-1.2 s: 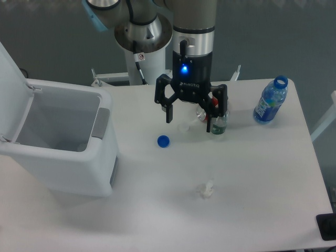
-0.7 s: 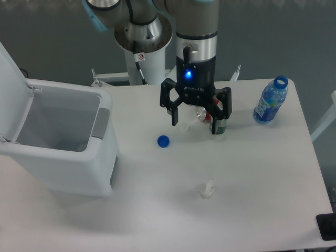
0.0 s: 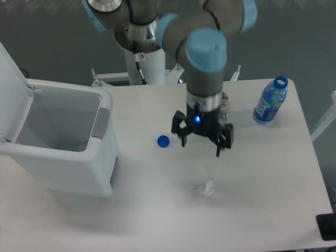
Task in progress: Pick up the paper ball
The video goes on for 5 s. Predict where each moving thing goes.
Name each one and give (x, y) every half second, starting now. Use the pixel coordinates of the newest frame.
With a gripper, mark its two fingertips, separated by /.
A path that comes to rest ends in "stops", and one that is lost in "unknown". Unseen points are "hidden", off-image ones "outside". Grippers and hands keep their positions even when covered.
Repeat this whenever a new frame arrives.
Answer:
crumpled white paper ball: (206, 190) (206, 190) (206, 190) (206, 190) (206, 190) (206, 190) (206, 190) (207, 190) (206, 185) (205, 171) (206, 160)
gripper: (217, 153)/(185, 144) (222, 175)/(193, 164) (224, 182)/(197, 167) (225, 183)/(198, 168) (224, 184)/(198, 170) (222, 186)/(197, 171) (217, 186)/(198, 175) (208, 181)/(208, 181) (214, 178)/(214, 178) (205, 153)/(205, 153) (209, 134)/(209, 134)

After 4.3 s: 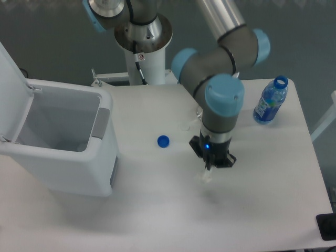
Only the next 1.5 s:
crumpled white paper ball: (205, 176) (205, 165) (206, 155) (206, 144)
gripper: (208, 167)/(208, 167) (206, 138)/(206, 138) (209, 134)/(209, 134) (210, 134)/(210, 134)

